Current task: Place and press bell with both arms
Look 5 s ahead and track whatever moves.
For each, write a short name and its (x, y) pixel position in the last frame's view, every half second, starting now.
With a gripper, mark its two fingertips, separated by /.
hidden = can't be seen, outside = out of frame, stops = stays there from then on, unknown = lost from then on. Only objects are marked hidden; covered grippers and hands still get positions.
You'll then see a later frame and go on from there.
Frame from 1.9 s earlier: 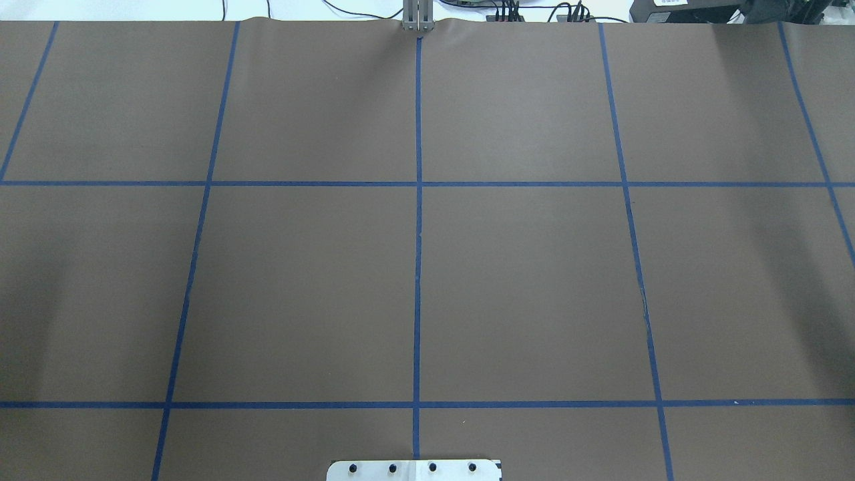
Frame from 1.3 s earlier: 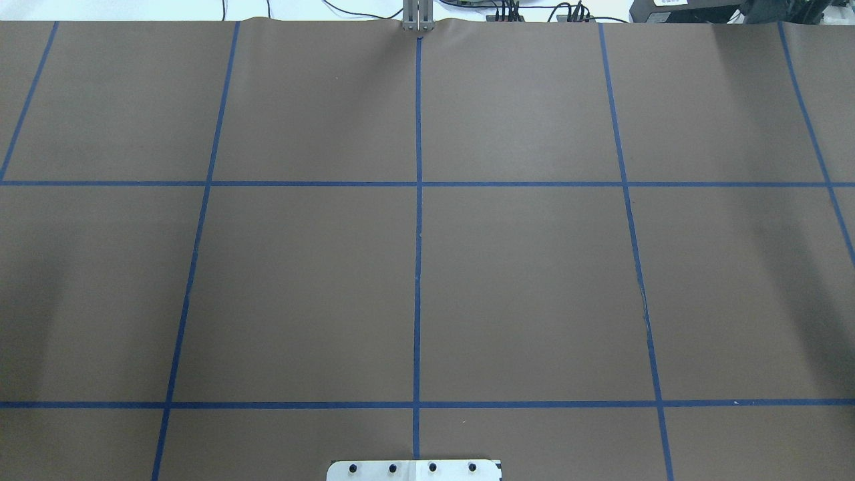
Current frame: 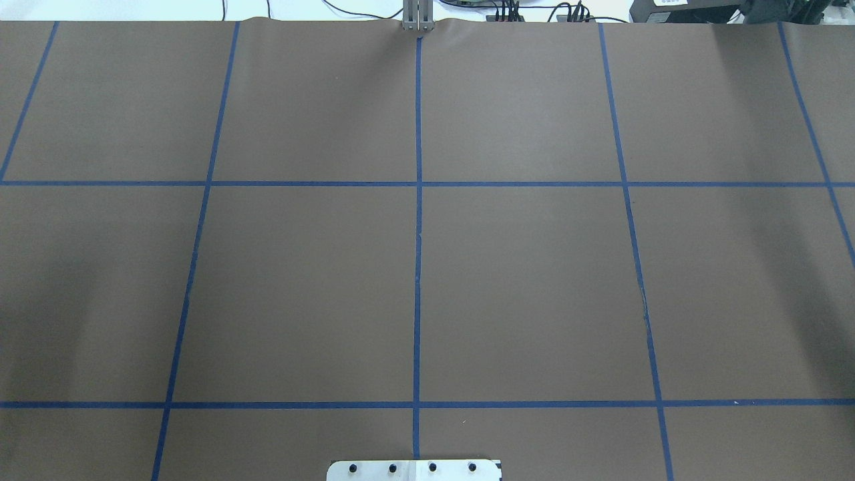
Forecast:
light blue bell: hidden hidden (44, 314) (175, 251) (275, 234) (362, 232) (417, 236) stops
robot's left gripper: outside outside (2, 348)/(36, 357) (145, 260)/(184, 262) (307, 229)/(348, 228) (384, 225)/(420, 221) (398, 249)/(432, 246) (399, 251)/(438, 248) (395, 234)/(444, 230) (349, 161)/(401, 155) (232, 113)/(285, 114)
robot's right gripper: outside outside outside outside outside outside outside outside outside outside (812, 146)/(854, 135)

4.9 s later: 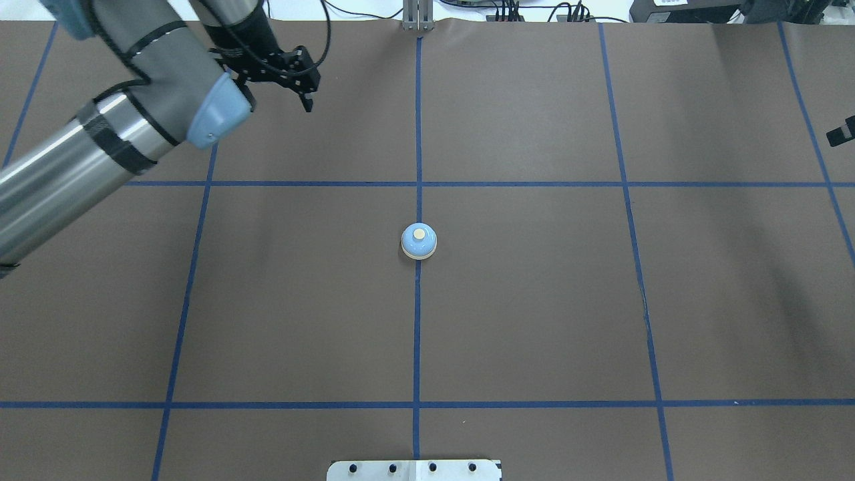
robot's left gripper: (248, 116)/(301, 115) (62, 116)/(113, 132) outside outside outside stops
robot's right gripper: (818, 146)/outside (730, 148)/(773, 138) (603, 163)/(651, 154) (500, 191)/(554, 181) (437, 224)/(482, 216) (415, 228)/(418, 228) (408, 230)/(408, 230) (411, 238)/(411, 238) (408, 236)/(408, 236) (411, 202)/(425, 201) (467, 136)/(515, 133)

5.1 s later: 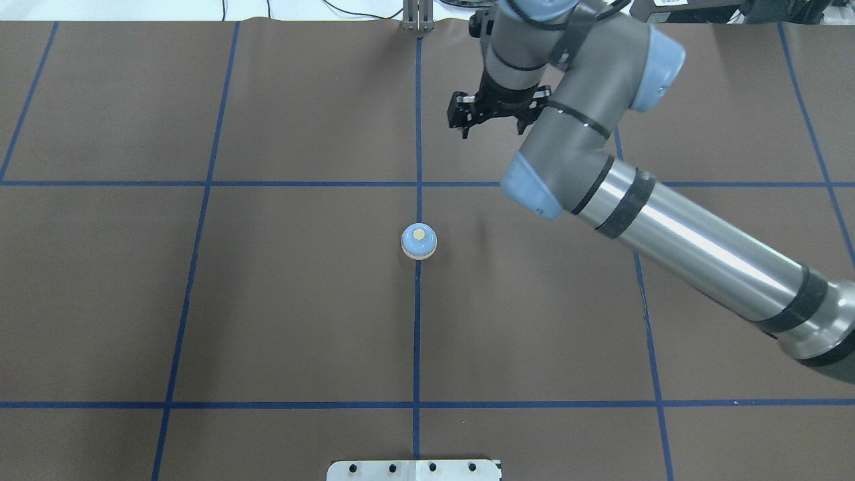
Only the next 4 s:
robot's right gripper: (485, 127)/(535, 122) (646, 91)/(692, 81) (835, 111)/outside outside outside outside outside stops

